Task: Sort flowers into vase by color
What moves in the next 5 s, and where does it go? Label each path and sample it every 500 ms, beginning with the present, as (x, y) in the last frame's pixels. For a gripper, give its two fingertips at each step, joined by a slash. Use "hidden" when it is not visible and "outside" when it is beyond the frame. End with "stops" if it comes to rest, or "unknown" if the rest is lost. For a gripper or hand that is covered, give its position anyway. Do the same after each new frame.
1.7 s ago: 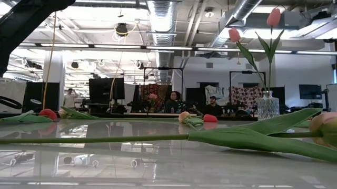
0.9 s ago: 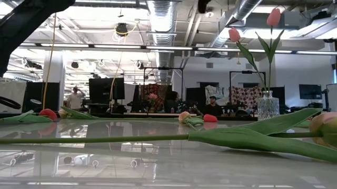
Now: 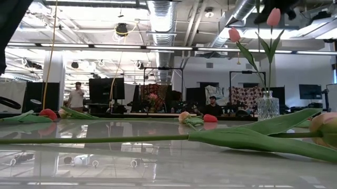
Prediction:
pink tulip with small bloom: (258, 7) (262, 27) (264, 44) (263, 51) (263, 58) (262, 65) (263, 68) stops
tall pink tulip: (271, 53) (272, 53) (273, 53) (274, 53) (277, 52) (279, 51) (285, 51) stops
robot's left gripper: outside outside outside outside outside outside outside outside outside (171, 4)/(171, 4) (170, 6)/(170, 5)
robot's right gripper: (254, 23)/(254, 24) (258, 40)/(259, 40) (258, 49)/(259, 49) (259, 53)/(260, 53) (260, 63)/(261, 63) (260, 62)/(263, 63) (269, 55)/(274, 57) (268, 35)/(274, 36) outside/(272, 0) outside outside

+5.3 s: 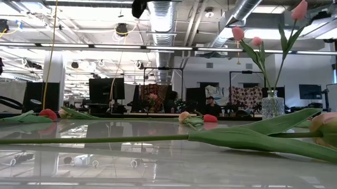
red tulip: (309, 123) (309, 123) (309, 123) (309, 123) (309, 123) (309, 123) (309, 121) (290, 93) (266, 31) hidden hidden
robot's right gripper: outside outside (318, 55)/(335, 61) (329, 86)/outside (327, 102)/outside (330, 118)/outside outside (321, 102)/(321, 102) (242, 19)/(243, 20) outside outside

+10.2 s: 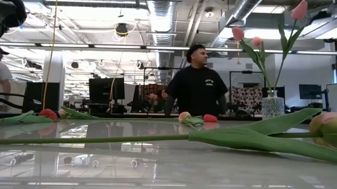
red tulip: (23, 119) (23, 119) (23, 119) (23, 119) (23, 119) (27, 118) (42, 111) (67, 67) (59, 12) hidden hidden
robot's left gripper: outside outside outside/(2, 52) (0, 79)/(10, 76) outside outside (4, 124)/(4, 124) (66, 66)/(66, 66) outside outside outside

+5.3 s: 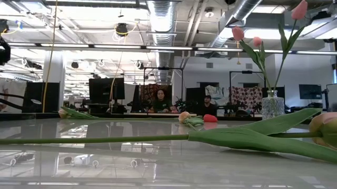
robot's left gripper: outside outside outside outside outside outside outside outside outside outside (88, 5)/outside

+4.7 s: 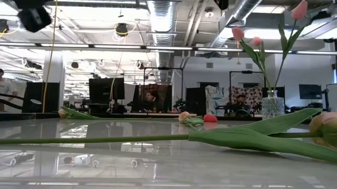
robot's left gripper: outside (102, 19)/(101, 12) (137, 47)/(137, 42) (163, 82)/(163, 80) (167, 107)/(167, 108) (161, 120)/(160, 121) (160, 123)/(160, 123) (158, 124)/(158, 124) (164, 111)/(164, 111) (165, 113)/(165, 113) (158, 121)/(157, 122)
robot's right gripper: outside outside outside outside/(195, 7) outside/(196, 5) outside/(198, 1) outside outside outside outside outside

